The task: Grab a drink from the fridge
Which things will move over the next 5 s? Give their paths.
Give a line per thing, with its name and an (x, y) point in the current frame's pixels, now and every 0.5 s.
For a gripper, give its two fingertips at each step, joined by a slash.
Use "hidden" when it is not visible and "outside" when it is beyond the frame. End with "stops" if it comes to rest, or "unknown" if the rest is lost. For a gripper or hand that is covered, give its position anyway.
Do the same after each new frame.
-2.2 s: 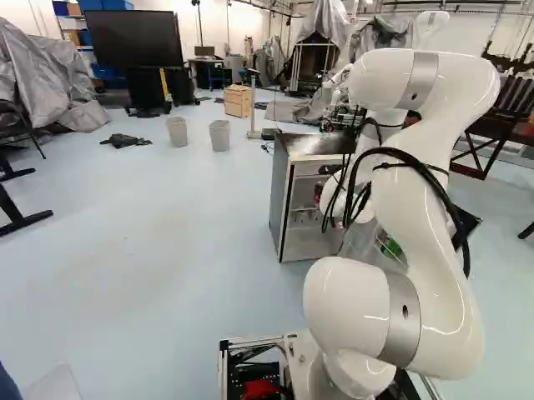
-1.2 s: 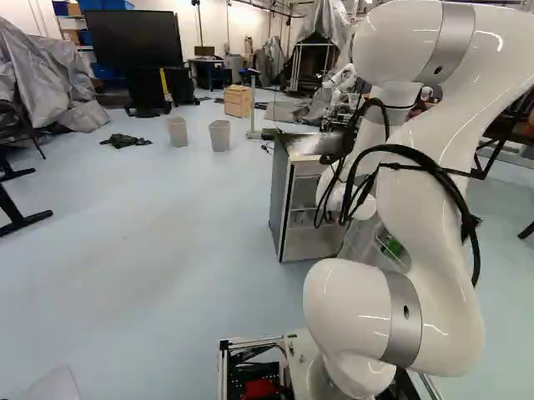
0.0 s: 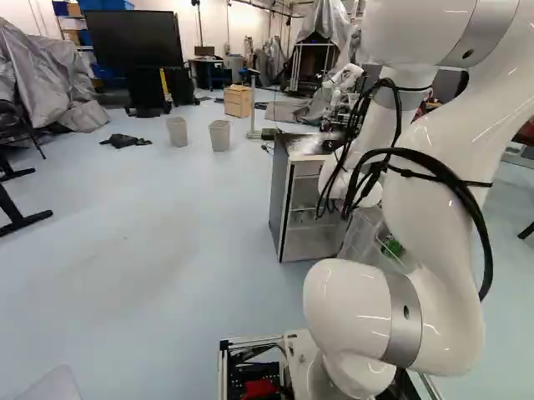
robot's right gripper: (322, 165)/(333, 166) (322, 161)/(333, 161) (322, 156)/(333, 156) (323, 151)/(333, 151) (323, 147)/(334, 147) (323, 140)/(334, 139) (321, 136)/(332, 136) (319, 134)/(329, 134) (316, 132)/(326, 132) (314, 135)/(324, 135) (314, 137)/(323, 136)

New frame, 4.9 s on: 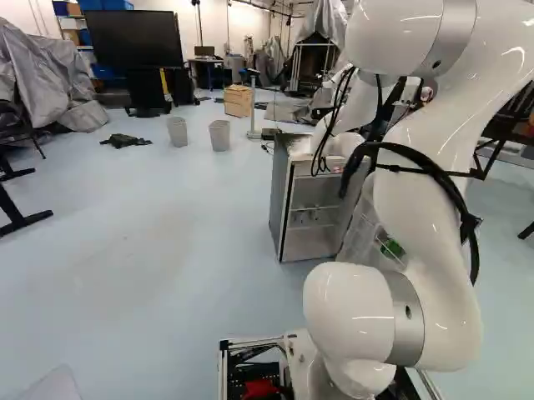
robot's right gripper: (314, 137)/(323, 136) (309, 137)/(329, 136) (309, 140)/(338, 139) (321, 145)/(352, 145) (338, 150)/(371, 152) (352, 145)/(388, 149) (367, 145)/(404, 152) (378, 150)/(415, 160) (386, 158)/(423, 172) (396, 160)/(431, 176) (405, 162)/(441, 178)

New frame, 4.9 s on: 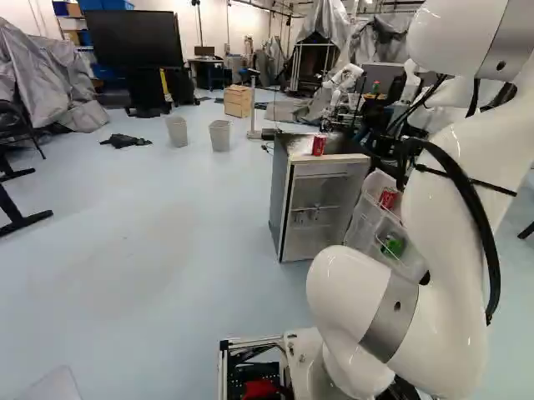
black mini fridge door: (400, 231) (400, 231) (400, 231) (400, 231) (400, 231) (400, 231) (400, 231) (399, 231) (393, 232) (383, 234) (371, 236)
robot's right gripper: (404, 161)/(439, 177) (411, 164)/(446, 182) (415, 166)/(448, 185) (415, 173)/(445, 193) (416, 176)/(447, 197) (416, 177)/(447, 198) (416, 179)/(447, 201) (414, 182)/(446, 204) (412, 184)/(444, 207) (409, 187)/(441, 210) (404, 189)/(437, 214)

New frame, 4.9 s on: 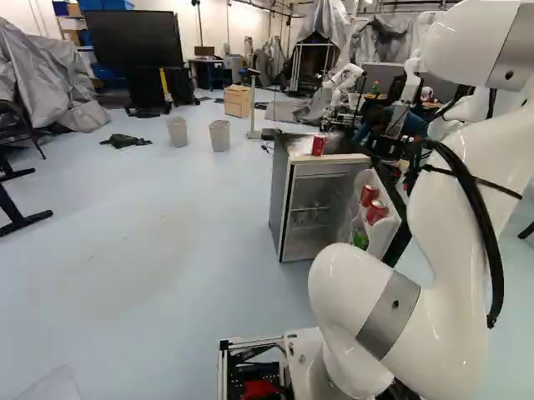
black mini fridge door: (374, 236) (361, 236) (350, 235) (343, 234) (340, 233) (339, 233) (335, 232) (331, 228) (329, 226) (327, 224) (326, 221)
robot's right gripper: (405, 189)/(438, 213) (399, 192)/(433, 216) (391, 193)/(424, 218) (386, 197)/(419, 222) (379, 198)/(413, 222) (369, 197)/(402, 220) (358, 195)/(391, 216) (348, 193)/(380, 213) (337, 190)/(369, 209) (326, 188)/(357, 205) (316, 186)/(346, 201)

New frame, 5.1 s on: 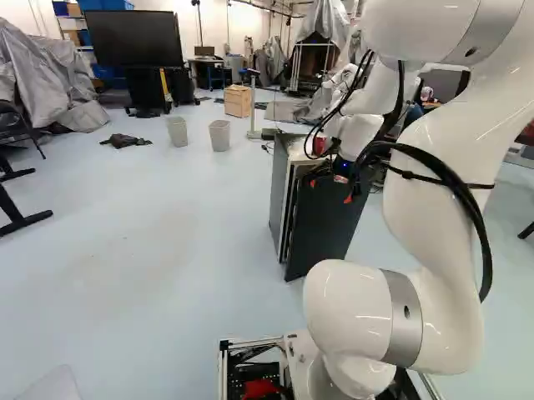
robot's right gripper: (313, 185)/(344, 200) (306, 182)/(336, 195) (302, 179)/(331, 191) (301, 177)/(329, 189) (300, 175)/(328, 187) (299, 174)/(327, 185) (298, 173)/(326, 184) (298, 178)/(326, 190) (306, 176)/(336, 184) (311, 171)/(342, 173) (308, 158)/(339, 156)

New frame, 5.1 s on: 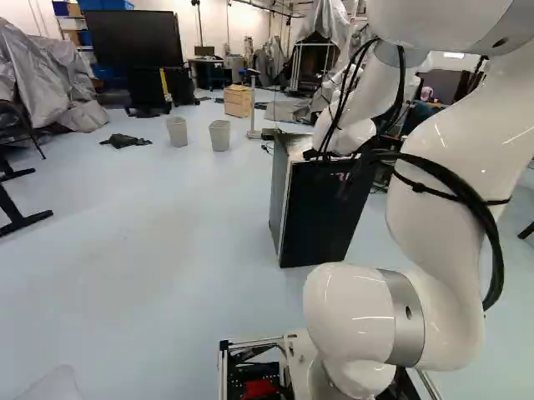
robot's right gripper: (308, 156)/(338, 153) (307, 152)/(337, 150) (307, 145)/(336, 145) (308, 138)/(337, 139) (307, 140)/(335, 142) (305, 138)/(332, 140) (303, 138)/(330, 139) (309, 137)/(321, 138) (311, 132)/(322, 133) (312, 126)/(323, 126) (311, 127)/(321, 127)

